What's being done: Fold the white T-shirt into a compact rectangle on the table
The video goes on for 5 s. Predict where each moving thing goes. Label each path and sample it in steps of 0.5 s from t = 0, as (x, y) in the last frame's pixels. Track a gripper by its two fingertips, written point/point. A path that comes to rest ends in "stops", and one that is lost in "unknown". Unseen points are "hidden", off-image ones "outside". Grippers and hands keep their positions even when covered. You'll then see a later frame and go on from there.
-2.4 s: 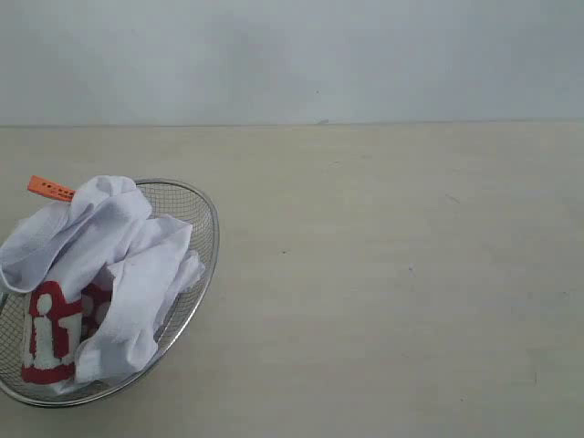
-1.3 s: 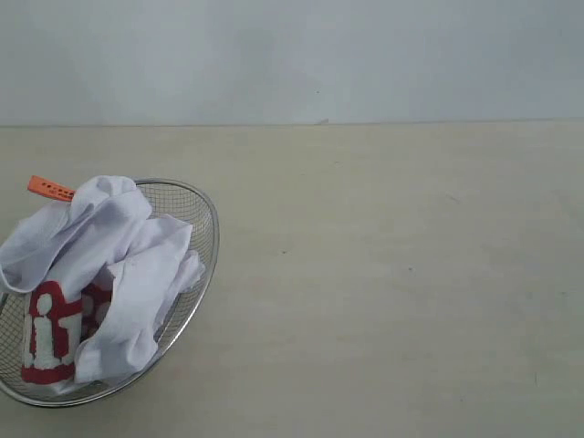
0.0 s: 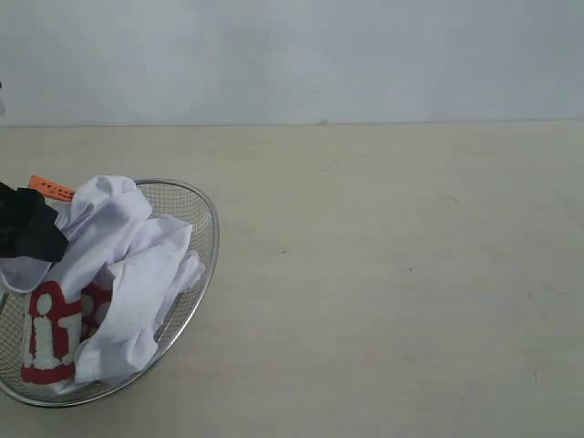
white T-shirt with red lettering: (102, 278) (100, 257) (107, 231) (129, 196) (151, 162) (219, 128) (265, 183) (260, 183) (265, 208) (269, 233) (269, 226)
robot's left gripper: (4, 248)/(63, 255) (44, 254)/(49, 255) (13, 87)/(18, 88) outside outside outside outside outside outside outside outside

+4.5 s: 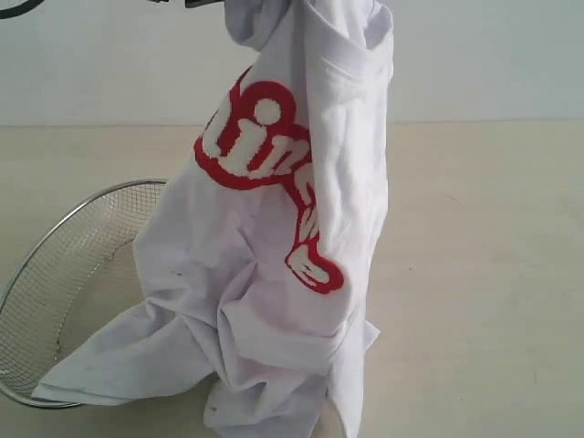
white T-shirt with red lettering: (269, 233) (269, 226) (269, 226) (267, 230) (265, 235) (263, 243) (262, 246) (273, 238) (275, 238) (259, 252) (248, 262)
robot's left gripper: outside outside outside outside outside (283, 23)/(286, 22) (278, 16)/(282, 15) (262, 34)/(266, 33) (227, 32)/(231, 32) (205, 38)/(208, 39) (203, 47)/(207, 48)
robot's right gripper: outside outside outside outside (406, 110)/(445, 110) (384, 83)/(404, 68) (355, 80)/(370, 53) (353, 126)/(354, 125) (451, 75)/(452, 75) (446, 79)/(447, 79) (415, 196)/(415, 196)

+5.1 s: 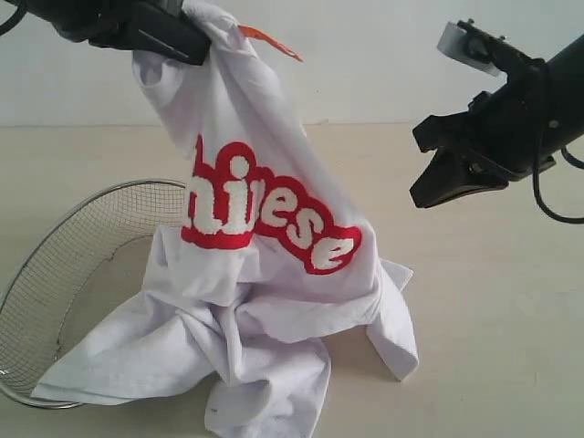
white T-shirt with red lettering: (248, 263) (248, 283) (248, 297) (248, 297) (253, 295) (257, 294) stops
robot's left gripper: (201, 53)/(205, 53) (216, 96)/(220, 97) (232, 137)/(235, 138) (227, 136)/(240, 139) (186, 93)/(221, 107) (160, 57)/(197, 73) (20, 186)/(54, 193) outside/(18, 231) (7, 254)/(49, 257) (8, 257)/(48, 261) (23, 281)/(60, 284)
robot's right gripper: (414, 199)/(414, 199) (380, 188)/(396, 188) (374, 267)/(375, 267) (365, 281)/(366, 281) (396, 271)/(396, 271) (443, 211)/(443, 211) (370, 228)/(370, 228) (360, 252)/(361, 252) stops

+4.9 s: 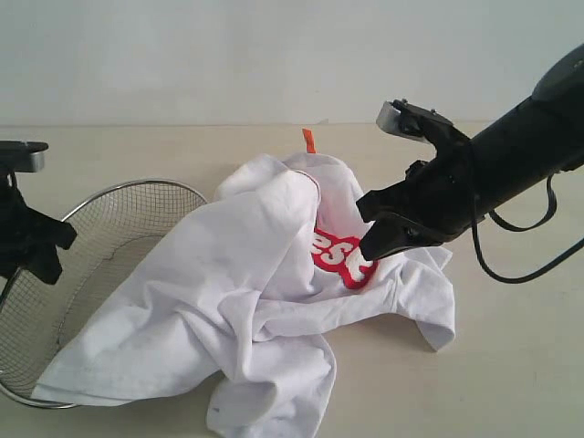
white T-shirt with red lettering: (257, 294) (259, 293) (252, 287) (237, 283) (234, 283) (234, 284) (236, 284) (255, 289) (266, 292) stops
wire mesh basket: (106, 293) (113, 292) (93, 272) (73, 259) (70, 260) (70, 262) (71, 262) (81, 265) (87, 266) stops
robot's left gripper: (20, 276)/(59, 280) (48, 274)/(55, 274) (27, 265)/(35, 265) outside/(6, 244) outside/(17, 213) (28, 179)/(37, 177) (90, 163)/(93, 162) (101, 176)/(104, 175) (96, 166)/(99, 166) (84, 153)/(87, 153) (58, 151)/(61, 150)
robot's right gripper: (361, 253)/(362, 253) (361, 253)/(362, 253) (361, 253)/(362, 253) (362, 252)/(362, 252) (375, 255)/(376, 255) (380, 289)/(380, 289) (411, 323)/(412, 323) (459, 310)/(459, 310) (498, 215)/(499, 215) (352, 292)/(358, 291) (247, 401)/(299, 370)

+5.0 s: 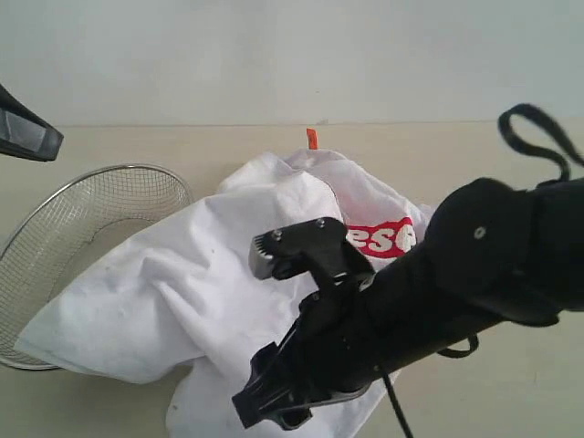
white T-shirt with red lettering: (266, 292) (266, 292) (277, 295) (290, 297) (310, 302) (336, 308) stops
wire mesh basket: (88, 266) (88, 266) (92, 272) (94, 275) stops
robot's left gripper: (58, 151)/(61, 150) (52, 143)/(55, 143) (52, 141)/(55, 141) (52, 141)/(55, 141) (52, 141)/(55, 141) (52, 143)/(55, 143) (52, 145)/(55, 144) (51, 125)/(54, 125) (52, 110)/(56, 110) (72, 108)/(76, 108) (75, 105)/(78, 104)
robot's right gripper: (247, 401)/(299, 370) outside/(306, 408) outside (409, 427)/(409, 427) (473, 413)/(473, 412) (509, 368)/(510, 368) (485, 285)/(490, 284) (451, 209)/(451, 209) (450, 198)/(451, 198) (447, 218)/(448, 218) (450, 211)/(451, 211)

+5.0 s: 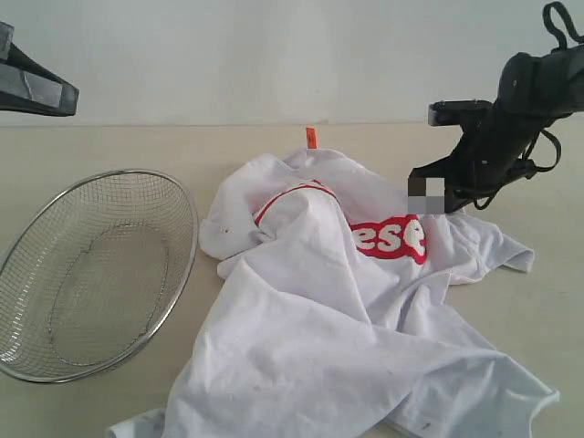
white T-shirt with red lettering: (336, 308) (337, 305) (338, 303) (339, 302) (339, 302) (339, 302) (339, 302) (348, 300) (356, 297) (362, 296) (365, 296)
robot's right gripper: (450, 211)/(451, 211) (460, 193)/(460, 193) (467, 180)/(468, 180) (514, 180)/(514, 180) (507, 148)/(507, 148) (446, 166)/(446, 167) (454, 212)/(454, 212) (455, 216)/(455, 216) (471, 188)/(471, 188) (479, 174)/(480, 174) (460, 124)/(460, 124)

